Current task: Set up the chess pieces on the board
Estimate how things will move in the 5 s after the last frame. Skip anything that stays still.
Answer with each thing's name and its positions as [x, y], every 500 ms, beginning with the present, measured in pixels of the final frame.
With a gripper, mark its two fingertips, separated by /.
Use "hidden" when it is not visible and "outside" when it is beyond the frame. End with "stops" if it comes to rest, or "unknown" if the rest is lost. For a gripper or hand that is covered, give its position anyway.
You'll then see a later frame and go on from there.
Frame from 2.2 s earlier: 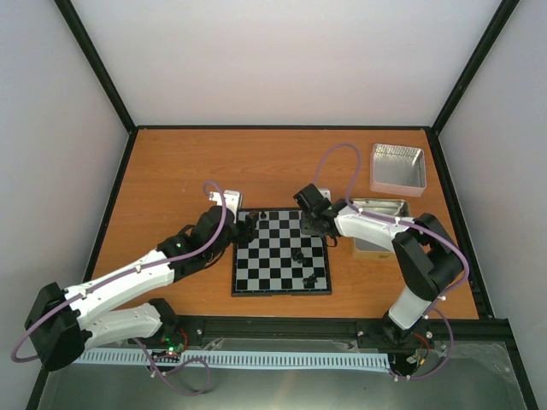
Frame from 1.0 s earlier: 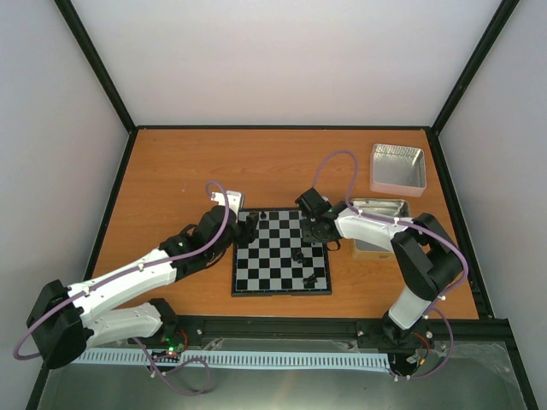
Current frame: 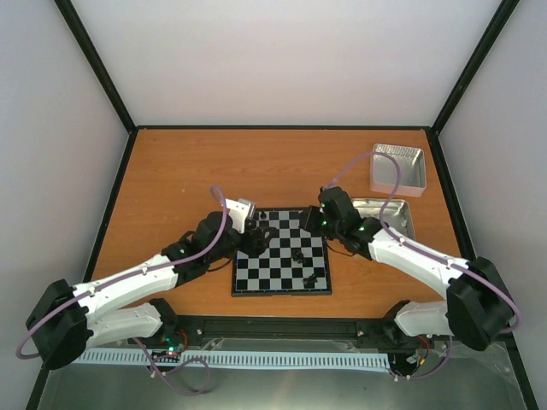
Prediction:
tall black chess piece: [302, 222] [292, 220] [284, 218] [282, 218] [282, 220] hidden [284, 214] stops
robot's left gripper: [256, 222]/[275, 229] [274, 223]/[288, 230] [282, 220]/[286, 222] [282, 217]/[285, 218] [285, 211]/[288, 212] [286, 215]/[289, 217] [281, 215]/[284, 216] [278, 212]/[288, 217] [271, 194]/[288, 201] [234, 198]/[256, 203] [225, 200]/[247, 204]
robot's right gripper: [300, 216]/[305, 218] [285, 211]/[288, 215] [283, 214]/[285, 219] [287, 211]/[294, 223] [328, 206]/[342, 217] [335, 218]/[350, 227] [336, 218]/[351, 227] [336, 218]/[351, 227] [331, 220]/[347, 227] [313, 248]/[330, 251] [309, 273]/[320, 273]

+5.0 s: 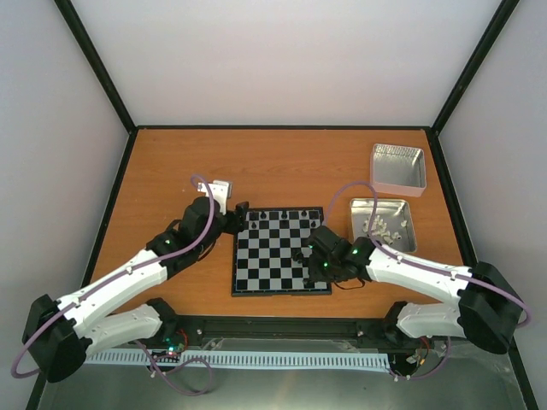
robot's right gripper: [309, 272]/[321, 273] [303, 280]/[314, 280] [296, 269]/[309, 268] [291, 276]/[303, 274] [287, 272]/[302, 270] [286, 269]/[302, 267] [293, 267]/[308, 266] [292, 264]/[310, 262] [298, 269]/[310, 269] [294, 265]/[298, 265] [292, 273]/[302, 272]

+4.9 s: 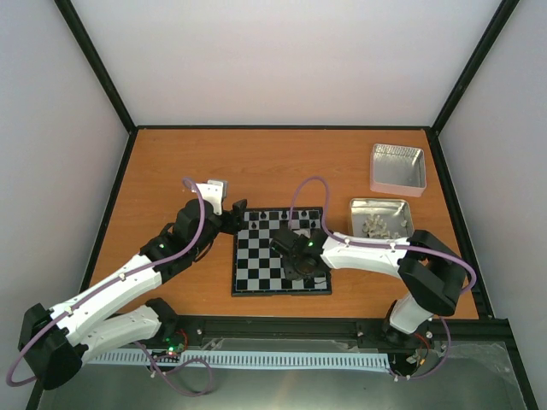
robot's left gripper: [223, 197]/[246, 201] [223, 197]/[246, 201] [224, 199]/[247, 202] [246, 203]/[265, 212] [276, 214]/[284, 224] [285, 226]/[288, 228] [285, 226]/[287, 227] [267, 208]/[270, 209] [273, 204]/[276, 205] stops
robot's right gripper: [292, 272]/[302, 270] [295, 277]/[303, 275] [292, 268]/[297, 267] [284, 235]/[289, 232] [284, 229]/[288, 225] [283, 234]/[287, 230] [281, 236]/[289, 227] [292, 238]/[309, 228] [306, 238]/[325, 233] stops

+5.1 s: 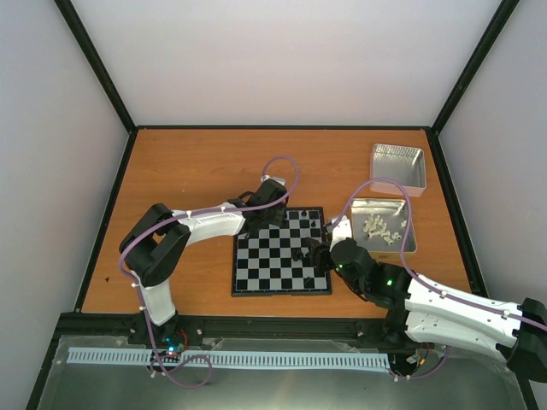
robot's left gripper: [275, 207]/[278, 208] [274, 208]/[278, 209] [272, 202]/[280, 204] [245, 189]/[263, 192] [222, 204]/[242, 207] [222, 206]/[242, 209] [222, 206]/[242, 209] [223, 206]/[243, 209] [223, 207]/[243, 210] [224, 207]/[244, 210] [239, 212]/[256, 220]
robot's right gripper: [307, 238]/[327, 233] [307, 239]/[326, 234] [307, 240]/[326, 235] [306, 252]/[326, 249] [305, 276]/[321, 275] [305, 281]/[318, 280] [300, 277]/[310, 276] [299, 274]/[310, 274] [298, 273]/[308, 272] [299, 268]/[303, 268] [286, 213]/[290, 214]

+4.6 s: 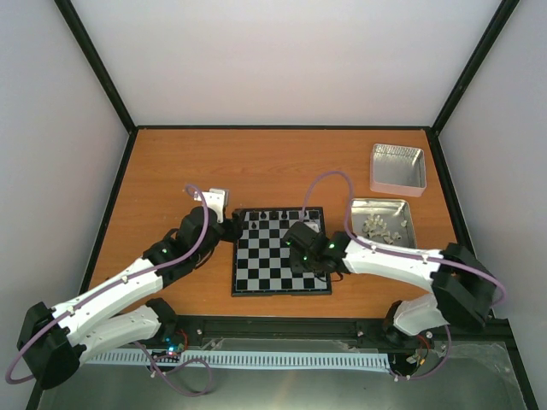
robot's left gripper: [225, 207]/[245, 211] [245, 214]/[261, 223] [262, 210]/[271, 215] [267, 209]/[273, 212] [269, 206]/[273, 208] [268, 206]/[273, 209] [268, 210]/[274, 213] [269, 211]/[274, 213] [270, 211]/[272, 212] [265, 224]/[267, 225] [266, 227]/[268, 228]
robot's right gripper: [296, 261]/[301, 261] [285, 203]/[288, 206] [276, 201]/[278, 206] [271, 202]/[273, 207] [271, 203]/[273, 208] [273, 205]/[274, 210] [273, 203]/[274, 208] [273, 204]/[273, 209] [273, 203]/[274, 212] [301, 207]/[309, 221] [327, 219]/[338, 231]

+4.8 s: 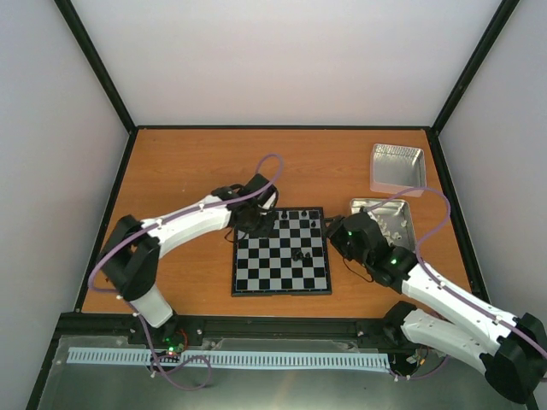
robot's left gripper: [265, 229]/[267, 230] [262, 229]/[264, 230] [261, 228]/[263, 229] [261, 227]/[264, 228] [262, 225]/[265, 227] [262, 224]/[264, 225] [261, 219]/[271, 223] [245, 204]/[261, 208] [227, 204]/[246, 208] [227, 204]/[247, 207] [221, 200]/[241, 204]
robot's right gripper: [323, 220]/[334, 232] [330, 220]/[341, 232] [330, 220]/[341, 232] [330, 221]/[341, 232] [330, 222]/[341, 233] [330, 222]/[341, 233] [325, 227]/[338, 235] [309, 249]/[321, 248] [304, 251]/[310, 250] [306, 253]/[311, 252] [306, 244]/[307, 243]

